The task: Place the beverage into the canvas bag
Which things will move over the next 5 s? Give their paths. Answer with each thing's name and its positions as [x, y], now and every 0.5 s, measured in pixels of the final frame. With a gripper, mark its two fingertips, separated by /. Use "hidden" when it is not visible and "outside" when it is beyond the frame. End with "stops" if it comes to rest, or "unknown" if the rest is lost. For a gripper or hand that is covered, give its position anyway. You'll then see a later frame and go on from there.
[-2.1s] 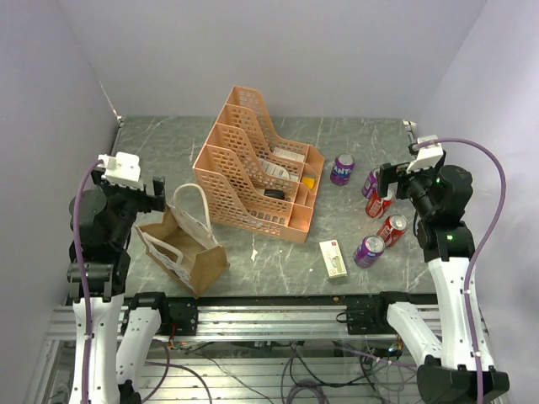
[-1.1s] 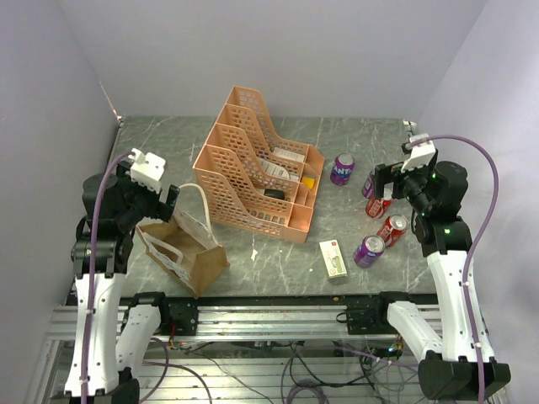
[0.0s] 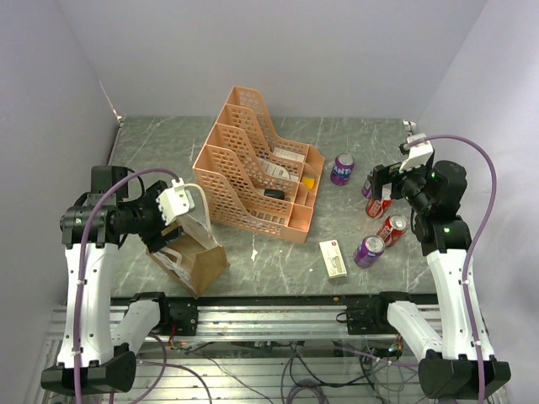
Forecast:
canvas bag with white handles: [185, 247] [185, 247] [190, 248] [194, 249] [208, 250] [233, 252] [252, 254] stops
robot's left gripper: [167, 208]/[178, 237] [150, 213]/[163, 245] [154, 228]/[163, 253] [171, 240]/[171, 240] [211, 238]/[211, 238] [250, 244]/[250, 244] [271, 248]/[271, 249] [267, 231]/[265, 258] [235, 201]/[241, 237] [215, 193]/[226, 228] [212, 194]/[225, 228]
robot's right gripper: [369, 175]/[403, 164] [368, 175]/[402, 164] [367, 177]/[399, 166] [357, 183]/[386, 172] [324, 183]/[344, 162] [300, 202]/[314, 176] [323, 191]/[344, 169] [330, 186]/[355, 169] [337, 166]/[363, 155] [331, 164]/[356, 156] [332, 166]/[355, 160]

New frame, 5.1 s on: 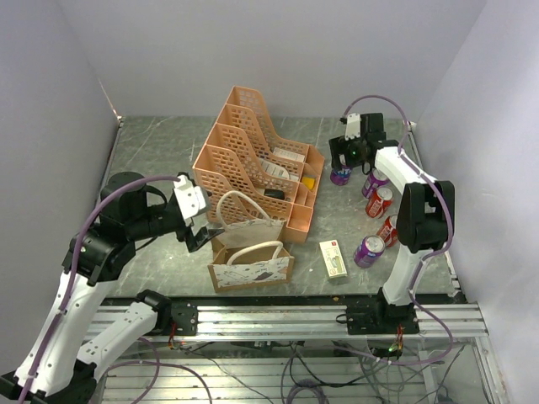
purple Fanta can: [342, 169] [342, 173] [321, 170] [285, 181] [258, 215] [243, 236] [234, 250] [231, 259] [231, 263] stops
robot's left gripper: [212, 195]/[224, 228] [203, 192]/[219, 222] [199, 199]/[214, 227] [194, 205]/[210, 230] [195, 199]/[212, 218] [219, 202]/[226, 210] [225, 206]/[225, 206] stops
robot's right gripper: [333, 166]/[354, 160] [336, 166]/[352, 161] [328, 148]/[344, 137] [288, 182]/[294, 164] [258, 221]/[256, 199] [246, 243]/[242, 221] [234, 257]/[230, 237] [232, 273]/[227, 252] [232, 277]/[226, 257] [232, 279]/[225, 257] [232, 279]/[224, 253]

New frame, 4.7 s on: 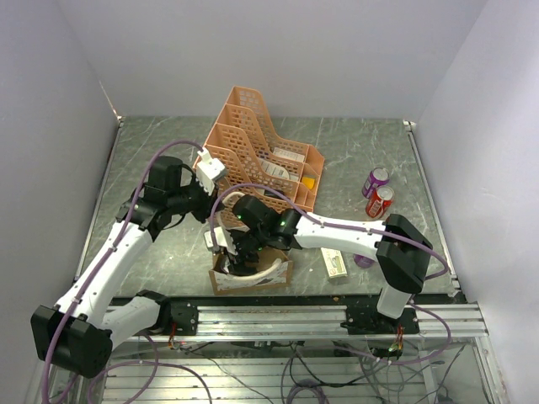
purple Fanta can: [369, 252] [369, 252] [369, 252] [369, 252] [369, 252] [369, 252] [369, 252] [369, 252] [369, 252] [364, 221] [323, 204]
robot's right gripper: [232, 279]/[224, 255] [232, 277]/[224, 249] [241, 272]/[233, 243] [250, 253]/[245, 222] [289, 203]/[297, 173] [330, 222]/[345, 197] [357, 243]/[375, 217] [370, 254]/[386, 232] [368, 256]/[378, 241] [367, 229]/[377, 213] [334, 209]/[340, 187]

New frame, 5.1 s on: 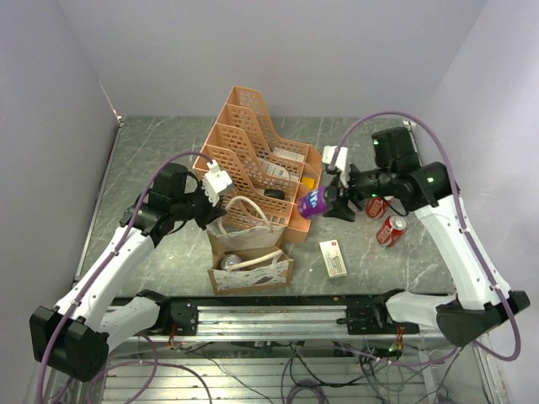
purple Fanta can: [316, 202] [270, 219] [262, 237] [261, 254] [258, 261] [254, 264] [251, 266] stops
robot's right gripper: [324, 212]/[328, 189] [279, 228]/[275, 204] [269, 245]/[262, 224] [270, 264]/[261, 244] [266, 266]/[259, 246] [263, 275]/[254, 255] [261, 279]/[252, 260] [258, 282]/[249, 263] [259, 282]/[249, 261] [259, 284]/[247, 259] [257, 278]/[245, 249]

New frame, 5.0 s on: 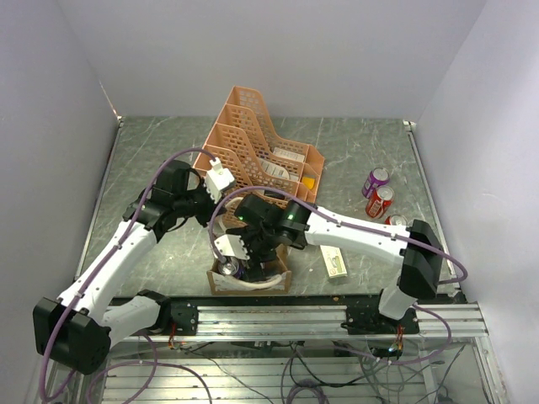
red Coca-Cola can: [379, 202] [379, 202] [379, 202] [379, 202] [379, 202] [379, 202] [379, 202] [375, 196] [370, 183] [311, 193] [269, 229]
robot's right gripper: [257, 278]/[245, 249] [254, 267]/[245, 237] [262, 248]/[258, 217] [318, 191]/[334, 163] [364, 177]/[391, 164] [374, 196]/[400, 185] [369, 204]/[391, 194] [373, 203]/[388, 197] [371, 186]/[387, 176] [313, 199]/[319, 178] [275, 238]/[269, 214]

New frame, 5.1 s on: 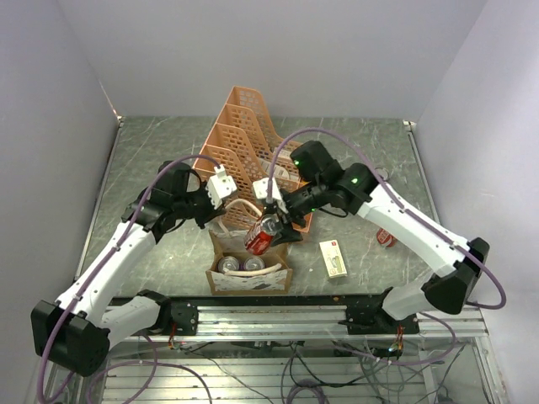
red Coca-Cola can: [263, 235] [247, 244] [243, 245] [241, 247] [238, 249] [238, 252] [239, 255] stops
robot's left gripper: [226, 211]/[226, 211] [230, 211]/[230, 211] [230, 209]/[230, 209] [230, 208]/[230, 208] [230, 208]/[230, 208] [230, 208]/[230, 208] [227, 201]/[227, 201] stops
robot's right gripper: [269, 243]/[262, 219] [252, 251]/[244, 228] [249, 249]/[244, 227] [247, 255]/[242, 233] [246, 259]/[239, 237] [247, 257]/[240, 234] [248, 263]/[239, 241] [244, 263]/[235, 242] [240, 263]/[232, 242] stops

